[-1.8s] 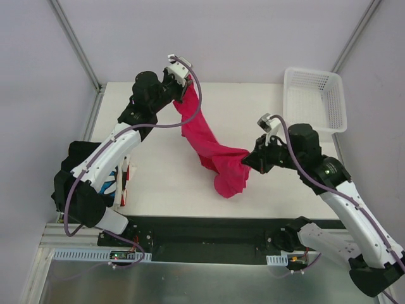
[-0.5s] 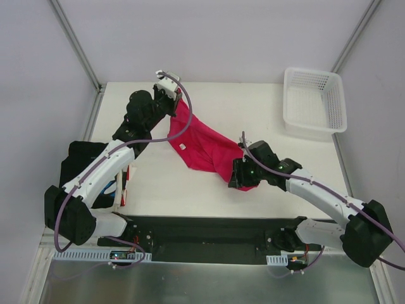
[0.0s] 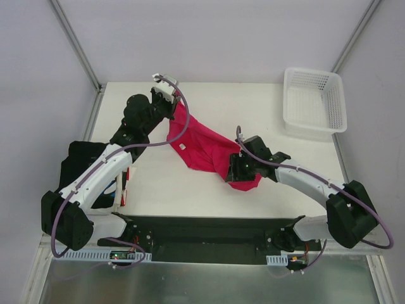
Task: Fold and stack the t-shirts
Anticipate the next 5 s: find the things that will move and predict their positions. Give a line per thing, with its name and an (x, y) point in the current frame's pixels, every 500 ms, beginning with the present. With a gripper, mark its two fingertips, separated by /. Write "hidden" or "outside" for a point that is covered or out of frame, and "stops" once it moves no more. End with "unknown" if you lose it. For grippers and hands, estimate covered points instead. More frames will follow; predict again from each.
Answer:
robot's left gripper: (178, 94)/(179, 95) (172, 98)/(173, 98) (171, 98)/(172, 99) (173, 100)/(173, 100) (176, 103)/(177, 104) stops
robot's right gripper: (226, 180)/(235, 180) (236, 169)/(247, 169) (248, 162)/(248, 162) (255, 129)/(255, 129) (246, 118)/(246, 118) (250, 119)/(253, 120) (250, 135)/(255, 135) (244, 135)/(249, 135) (237, 133)/(249, 134) (241, 133)/(251, 133) (252, 133)/(254, 133)

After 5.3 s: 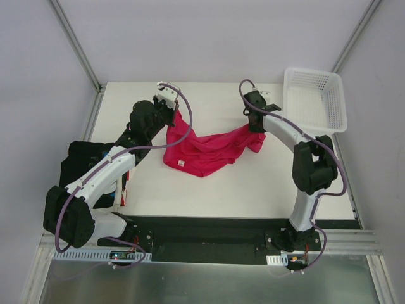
pink t-shirt: (208, 148) (231, 139) (230, 139) (227, 139) stops
robot's right gripper: (260, 131)/(260, 131) (298, 113)/(298, 113) (290, 114)/(290, 114) (270, 104)/(270, 104) (270, 119)/(275, 119) (274, 125)/(278, 126) (269, 133)/(275, 134) (266, 132)/(272, 133) (263, 132)/(268, 133) (264, 133)/(266, 133) (266, 130)/(266, 130)

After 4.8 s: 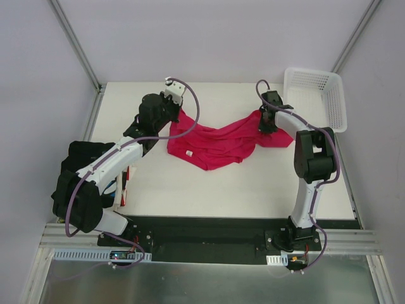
pink t-shirt: (225, 139) (225, 135) (225, 131) (231, 137) (235, 139) (234, 140) stops
robot's left gripper: (180, 102)/(181, 102) (180, 99)/(181, 99) (167, 81)/(167, 81) (180, 122)/(181, 123) (196, 136)/(196, 137) (196, 120)/(212, 123) (182, 120)/(198, 124) (177, 128)/(190, 131) (180, 133)/(190, 135) (186, 130)/(192, 131) (188, 132)/(188, 132)
robot's right gripper: (265, 132)/(265, 132) (279, 107)/(279, 107) (300, 98)/(300, 98) (295, 103)/(295, 103) (292, 103)/(292, 103) (286, 104)/(286, 104) (286, 104)/(286, 104) stops

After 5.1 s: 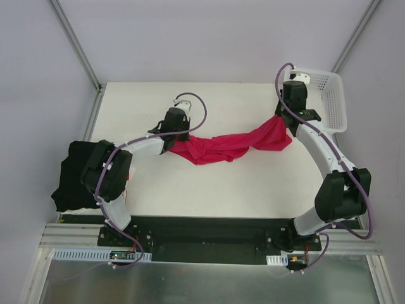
pink t-shirt: (232, 142) (226, 139) (220, 127) (214, 113) (218, 91) (218, 94) (216, 107) (218, 144) (212, 123) (199, 69) (216, 95)
robot's left gripper: (187, 133)/(188, 133) (185, 107)/(186, 107) (169, 73)/(169, 73) (144, 46)/(144, 46) (115, 16)/(116, 16) (85, 19)/(86, 19) (25, 16)/(26, 17) outside outside outside (17, 16)/(19, 16)
robot's right gripper: (284, 108)/(284, 108) (281, 110)/(281, 110) (286, 99)/(286, 99) (293, 76)/(293, 76) (334, 17)/(334, 17) (337, 27)/(337, 27) outside outside outside outside outside

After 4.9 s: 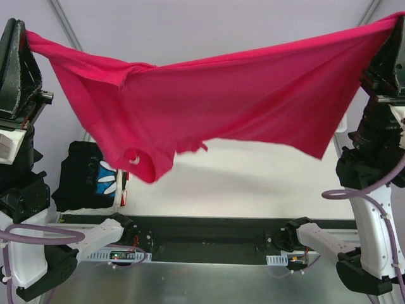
pink t-shirt: (216, 96) (216, 86) (215, 77) (214, 67) (214, 75) (215, 83) (220, 93) (227, 111) (202, 147) (193, 159) (193, 159)
robot's left gripper: (16, 14)/(18, 15) (36, 6)/(37, 7) outside outside (45, 9)/(46, 10) outside outside (50, 95)/(87, 110) (68, 114)/(110, 139) (141, 101)/(168, 112) (157, 114)/(179, 117)
robot's right gripper: (404, 12)/(404, 12) (389, 12)/(389, 12) (310, 2)/(310, 2) (334, 5)/(334, 5) (370, 21)/(370, 21) (341, 13)/(341, 13) (316, 10)/(316, 10) (341, 74)/(354, 73) (351, 111)/(369, 110) (294, 94)/(304, 92) (256, 116)/(263, 115)

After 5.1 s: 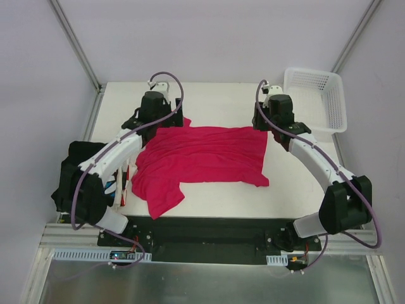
pink t-shirt: (193, 159) (193, 159) (193, 160) (193, 157) (193, 153) (193, 153) (193, 153) (196, 150) (209, 140) (218, 135) (218, 135)
robot's left gripper: (160, 116)/(182, 117) (169, 131)/(188, 128) (173, 129)/(191, 124) (178, 116)/(194, 111) (164, 100)/(178, 92) (155, 107)/(168, 97) (157, 97)/(171, 88) (154, 96)/(169, 88) (157, 102)/(171, 95) (173, 111)/(187, 110) (179, 162)/(194, 164)
robot's right gripper: (253, 121)/(260, 120) (252, 119)/(258, 120) (250, 116)/(256, 116) (253, 109)/(259, 110) (248, 120)/(254, 121) (240, 130)/(243, 130) (237, 131)/(239, 132) (241, 124)/(244, 125) (254, 108)/(257, 110) (256, 104)/(261, 107) (254, 134)/(259, 136)

